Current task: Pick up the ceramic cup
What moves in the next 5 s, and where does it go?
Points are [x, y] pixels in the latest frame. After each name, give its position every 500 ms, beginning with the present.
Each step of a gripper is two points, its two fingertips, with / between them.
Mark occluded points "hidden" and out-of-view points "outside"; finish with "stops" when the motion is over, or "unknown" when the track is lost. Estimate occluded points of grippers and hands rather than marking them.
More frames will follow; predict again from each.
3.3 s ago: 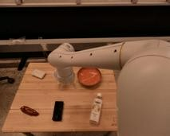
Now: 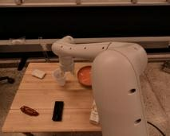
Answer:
robot's right gripper: [60, 77]/[75, 76] [61, 78]/[75, 77] [66, 79]/[70, 78] [66, 78]/[70, 78] [65, 73]/[69, 73] [65, 72]/[69, 72] [63, 72]/[67, 71] [62, 72]/[67, 71] [58, 72]/[72, 70] [57, 73]/[74, 70] [58, 75]/[74, 71]

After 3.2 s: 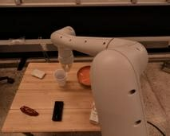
white cup: [61, 78] [61, 78] [61, 78] [61, 78] [61, 78] [61, 78] [61, 78] [61, 80] [62, 77] [61, 75] [61, 73]
robot's right gripper: [64, 71]/[69, 70] [61, 71]/[69, 70] [56, 72]/[74, 69] [57, 74]/[74, 70] [58, 76]/[74, 72] [59, 79]/[75, 76] [61, 80]/[74, 77] [66, 78]/[69, 77] [66, 74]/[67, 74] [65, 71]/[66, 71] [65, 70]/[66, 70]

